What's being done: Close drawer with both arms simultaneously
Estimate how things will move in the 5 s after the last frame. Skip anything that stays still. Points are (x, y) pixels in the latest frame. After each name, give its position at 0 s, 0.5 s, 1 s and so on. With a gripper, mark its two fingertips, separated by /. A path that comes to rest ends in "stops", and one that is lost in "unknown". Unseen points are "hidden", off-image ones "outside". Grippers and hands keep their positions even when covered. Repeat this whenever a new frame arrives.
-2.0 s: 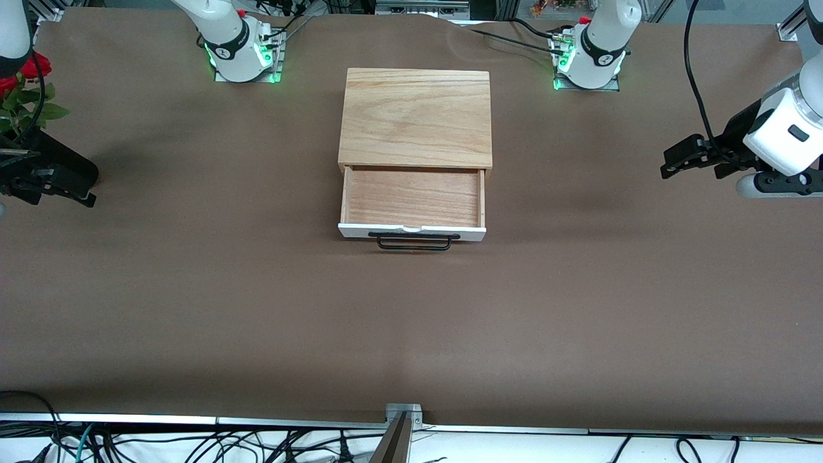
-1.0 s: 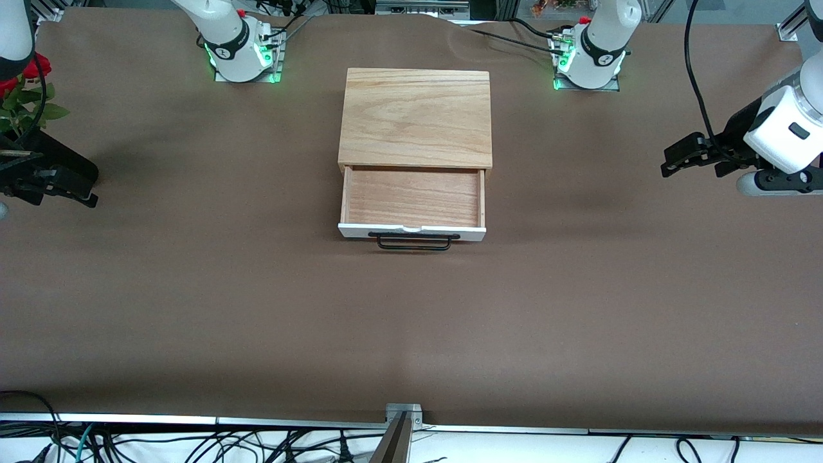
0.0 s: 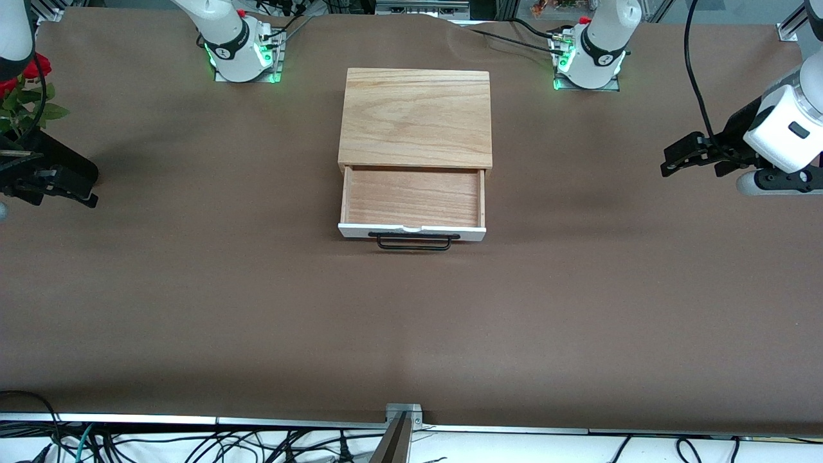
robot's left gripper: (663, 171)/(713, 171) (663, 171)/(713, 171) (663, 171)/(713, 171) (663, 171)/(713, 171) (639, 175)/(687, 177) (535, 208)/(576, 215) (484, 250)/(516, 252) (454, 259)/(486, 261) (437, 246)/(468, 249) (442, 235)/(474, 238) (444, 225)/(476, 229)
robot's right gripper: (43, 202)/(93, 204) (43, 202)/(93, 204) (44, 202)/(94, 205) (64, 209)/(111, 210) (185, 253)/(226, 247) (279, 265)/(315, 256) (333, 261)/(365, 254) (352, 257)/(382, 252) (357, 247)/(386, 240) (358, 240)/(387, 233) (361, 233)/(390, 226)

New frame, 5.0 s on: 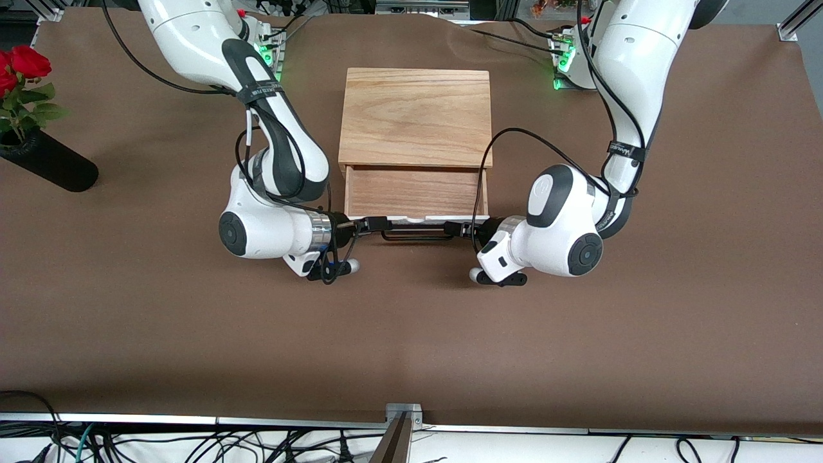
wooden drawer with white front and black handle: (415, 194) (415, 180) (415, 162) (415, 150) stops
robot's left gripper: (444, 225)/(476, 229) (444, 209)/(475, 213) (446, 192)/(477, 199) (448, 180)/(479, 187) (449, 175)/(480, 182) (483, 197)/(516, 204) (546, 200)/(588, 213) (657, 153)/(712, 161) (689, 129)/(744, 133) (697, 139)/(751, 141) (697, 146)/(753, 149)
robot's right gripper: (361, 233)/(390, 225) (362, 215)/(390, 208) (362, 199)/(389, 191) (362, 185)/(389, 176) (364, 180)/(392, 171) (369, 189)/(396, 178) (338, 242)/(368, 232) (243, 273)/(282, 265) (124, 269)/(175, 263) (40, 224)/(99, 222) (46, 209)/(102, 207)

